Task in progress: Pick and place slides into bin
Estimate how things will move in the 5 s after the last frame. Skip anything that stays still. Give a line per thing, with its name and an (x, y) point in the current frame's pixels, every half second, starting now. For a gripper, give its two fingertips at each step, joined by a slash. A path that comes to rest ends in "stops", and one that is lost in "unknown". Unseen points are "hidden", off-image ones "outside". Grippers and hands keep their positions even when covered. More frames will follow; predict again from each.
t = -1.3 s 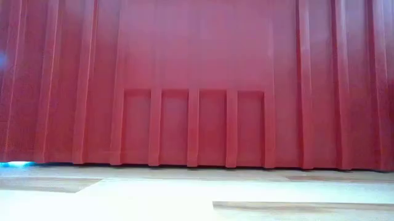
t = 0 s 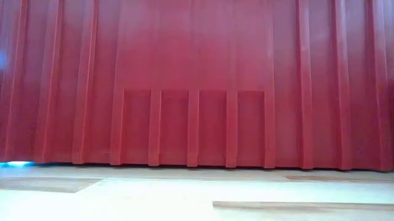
red plastic bin: (196, 81) (196, 81) (196, 81) (196, 81) (196, 81) (196, 81) (196, 81) (194, 81) (186, 81) (179, 81) (175, 81)

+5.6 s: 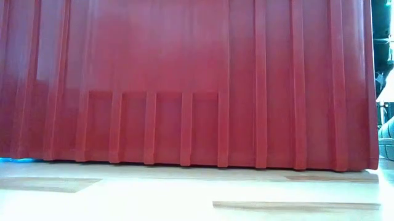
black robot gripper: (373, 101)/(364, 101) (377, 108)/(369, 108) (377, 112)/(369, 112) (378, 114)/(370, 114) (380, 114)/(372, 113) (381, 97)/(372, 96) (376, 75)/(366, 75) (376, 76)/(364, 72) outside outside outside

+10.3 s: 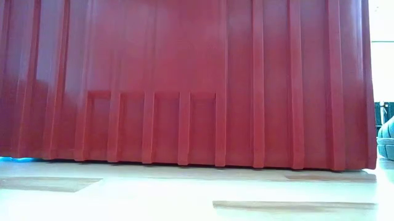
red plastic bin: (174, 81) (174, 81) (174, 81) (174, 81) (174, 81) (174, 81) (174, 81) (174, 81) (177, 81) (184, 81) (192, 82)

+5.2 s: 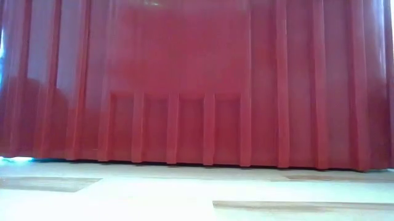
red plastic bin: (195, 82) (185, 81) (177, 81) (166, 81) (162, 81) stops

